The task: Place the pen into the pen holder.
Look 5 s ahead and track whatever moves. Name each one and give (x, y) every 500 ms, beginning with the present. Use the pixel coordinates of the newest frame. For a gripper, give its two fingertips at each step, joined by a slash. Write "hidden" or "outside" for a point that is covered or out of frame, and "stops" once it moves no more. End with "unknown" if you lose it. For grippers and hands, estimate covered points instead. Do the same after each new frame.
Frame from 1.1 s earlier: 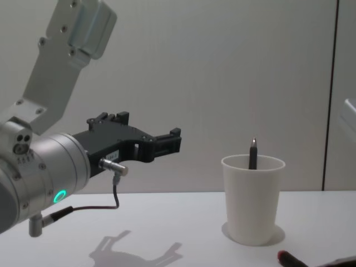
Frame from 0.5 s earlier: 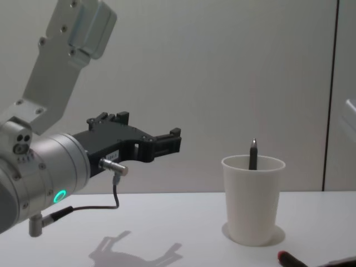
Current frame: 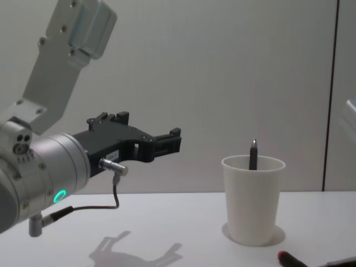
black marker with red ends: (331, 266) (332, 266) (332, 266) (324, 249) (310, 212) (312, 147) (310, 114) (293, 108) (275, 105) (263, 104) (251, 110)
right gripper: (313, 266)/(328, 266) (312, 266)/(326, 266) (311, 266)/(324, 266) (300, 241)/(314, 241) (285, 192)/(300, 192) (292, 126)/(307, 127) (293, 96)/(309, 95) (278, 93)/(293, 91) (262, 93)/(276, 90) (250, 93)/(263, 90) (239, 100)/(252, 97)

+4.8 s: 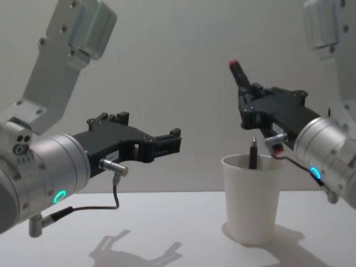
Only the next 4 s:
black marker with red ends: (256, 107) (245, 116) (239, 160) (241, 175) stops
right gripper: (244, 96)/(257, 93) (233, 106)/(245, 102) (222, 110)/(245, 102) (212, 115)/(254, 101) (219, 113)/(269, 101) (241, 110)/(293, 103) (261, 117)/(314, 111) (288, 135)/(340, 128) (304, 146)/(355, 139)

